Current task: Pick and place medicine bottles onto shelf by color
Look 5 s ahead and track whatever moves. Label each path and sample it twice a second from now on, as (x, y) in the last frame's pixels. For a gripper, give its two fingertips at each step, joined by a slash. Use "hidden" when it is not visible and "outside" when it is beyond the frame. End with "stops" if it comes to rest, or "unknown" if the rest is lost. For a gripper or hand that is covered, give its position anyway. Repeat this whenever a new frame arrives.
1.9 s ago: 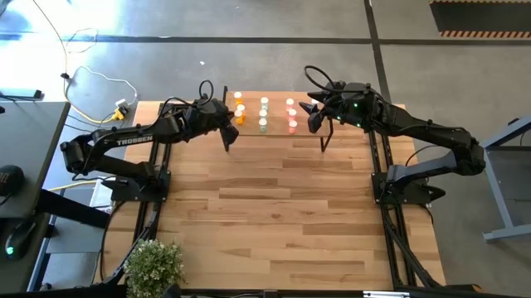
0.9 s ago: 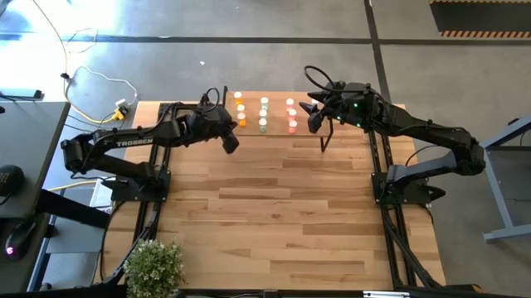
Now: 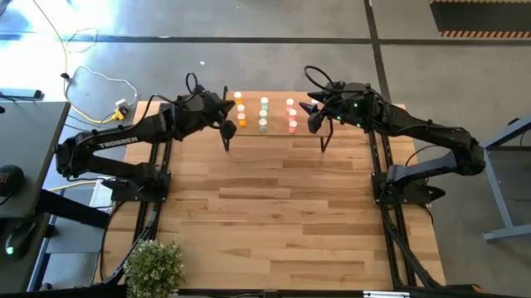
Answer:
robot's left gripper: (234, 103)/(235, 104) (238, 102)/(238, 103) (228, 85)/(229, 86) (228, 87)/(228, 87) (226, 91)/(226, 91) (230, 96)/(230, 96) (231, 97)/(231, 97) (227, 95)/(227, 95) (227, 92)/(227, 92) (233, 97)/(233, 97) (235, 99)/(235, 99)

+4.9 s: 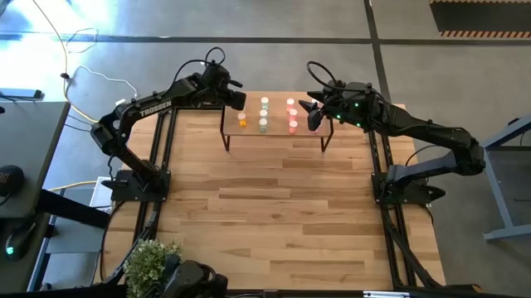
robot's left gripper: (234, 98)/(234, 98) (236, 100)/(236, 100) (238, 100)/(238, 100) (235, 96)/(235, 96) (225, 90)/(225, 90) (223, 119)/(223, 119) (212, 148)/(212, 148) (210, 155)/(210, 155) (212, 160)/(212, 160) stops
robot's right gripper: (300, 101)/(307, 93) (300, 101)/(307, 93) (300, 101)/(307, 93) (300, 102)/(307, 94) (300, 102)/(307, 95) (304, 99)/(311, 92) (324, 86)/(332, 79) (342, 96)/(349, 89) (323, 132)/(327, 124) (332, 152)/(333, 144) (334, 165)/(334, 156)

